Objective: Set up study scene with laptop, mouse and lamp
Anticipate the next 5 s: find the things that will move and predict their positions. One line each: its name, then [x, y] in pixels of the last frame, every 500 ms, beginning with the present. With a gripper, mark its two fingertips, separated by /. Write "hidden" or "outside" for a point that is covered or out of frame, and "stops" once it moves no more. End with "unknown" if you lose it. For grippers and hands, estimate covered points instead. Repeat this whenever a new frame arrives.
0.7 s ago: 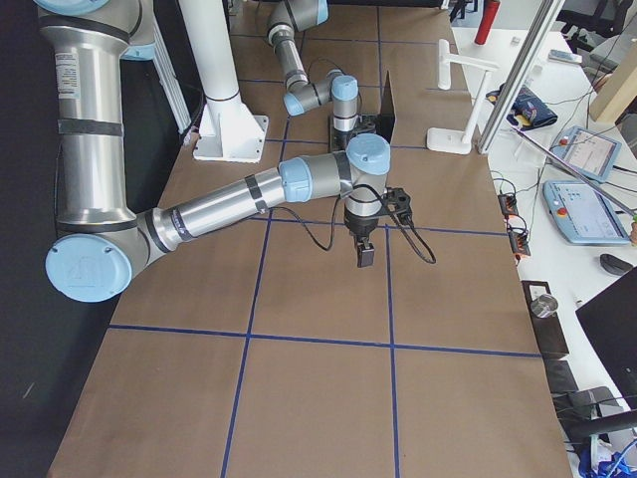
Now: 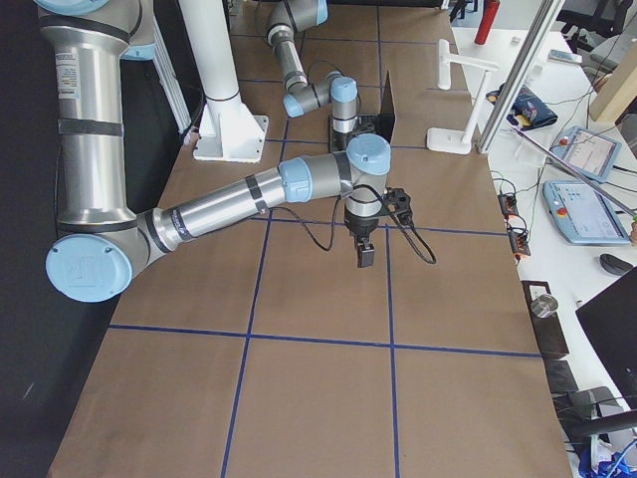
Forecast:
robot's left gripper: [343, 165]/[348, 178] [348, 154]/[354, 166] [344, 105]/[348, 115] [343, 60]/[342, 70] [354, 22]/[350, 32] outside/[356, 7] outside/[349, 0] outside stops
robot's right gripper: [354, 236]/[362, 265] [355, 237]/[364, 265] [357, 244]/[366, 272] [355, 249]/[362, 278] [341, 263]/[346, 293] [329, 298]/[330, 332] [327, 304]/[328, 339] stops

